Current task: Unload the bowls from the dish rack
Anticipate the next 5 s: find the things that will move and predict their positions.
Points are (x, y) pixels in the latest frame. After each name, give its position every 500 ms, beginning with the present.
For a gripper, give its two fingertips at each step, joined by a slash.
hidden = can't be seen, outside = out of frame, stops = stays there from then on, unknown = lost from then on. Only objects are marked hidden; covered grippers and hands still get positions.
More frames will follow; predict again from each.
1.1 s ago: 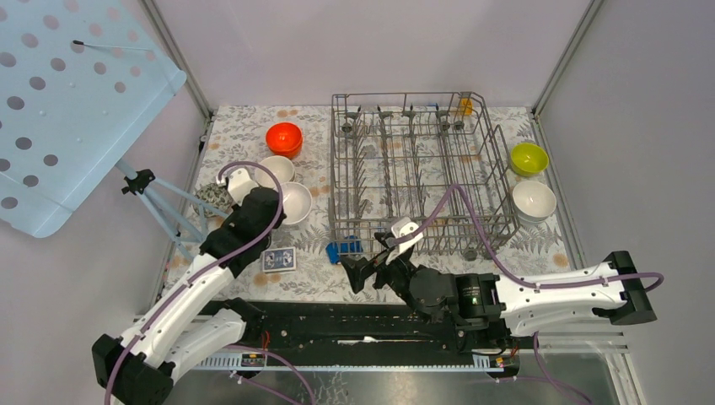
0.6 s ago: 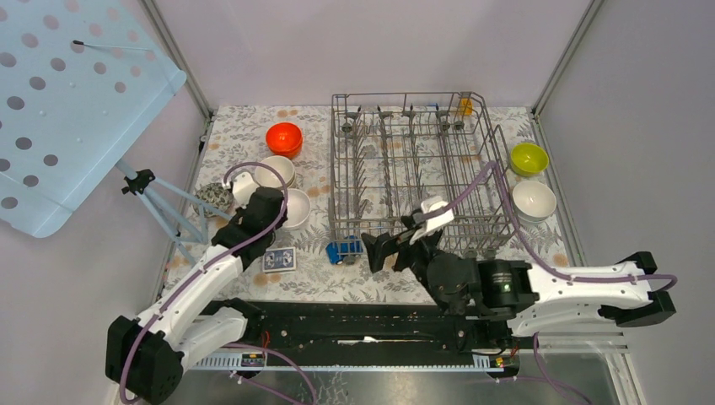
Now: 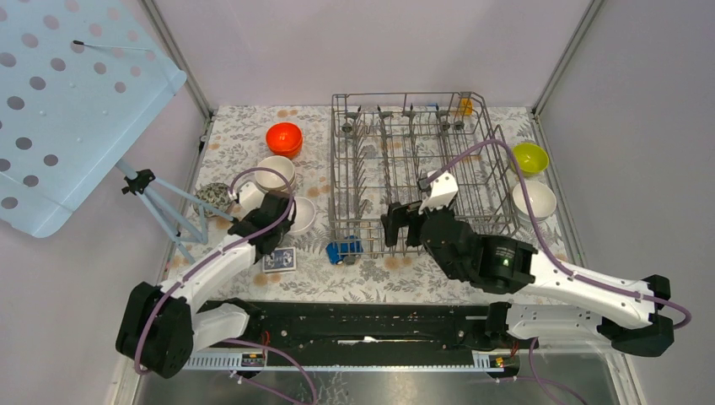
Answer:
white bowl: (297, 215) (296, 215) (292, 217) (293, 221) (294, 223) (292, 223) (291, 223) (289, 223) (283, 218) stops
robot's left gripper: (279, 222)/(279, 222) (279, 222)/(279, 222) (275, 224)/(275, 224) (275, 230)/(277, 228) (267, 237)/(282, 223) (273, 232)/(285, 221) (275, 238)/(280, 233) (271, 235)/(272, 235) (267, 230)/(267, 229) (265, 229)/(267, 227) (256, 234)/(273, 214)
robot's right gripper: (383, 215)/(419, 205) (382, 222)/(417, 213) (383, 224)/(417, 215) (385, 224)/(418, 215) (388, 224)/(422, 215) (386, 230)/(419, 220) (382, 234)/(414, 223) (382, 234)/(414, 223) (383, 235)/(415, 225) (383, 236)/(415, 225) (382, 225)/(416, 212)

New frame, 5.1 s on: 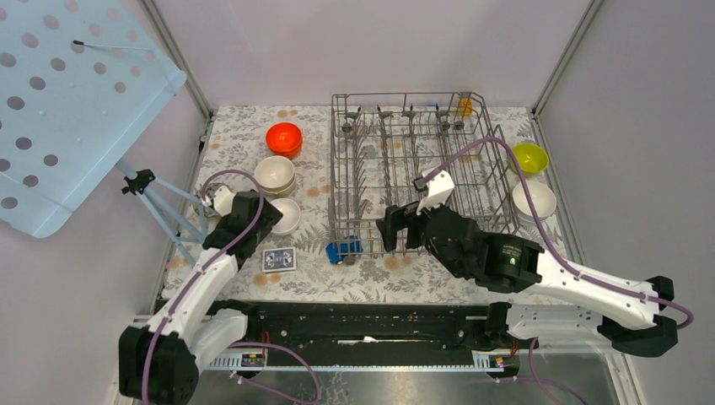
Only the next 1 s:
robot's left gripper: (254, 234)/(274, 212) (265, 197)/(291, 181) (261, 183)/(290, 169)
robot's right gripper: (378, 220)/(413, 206) (381, 206)/(418, 192) (431, 148)/(467, 155)

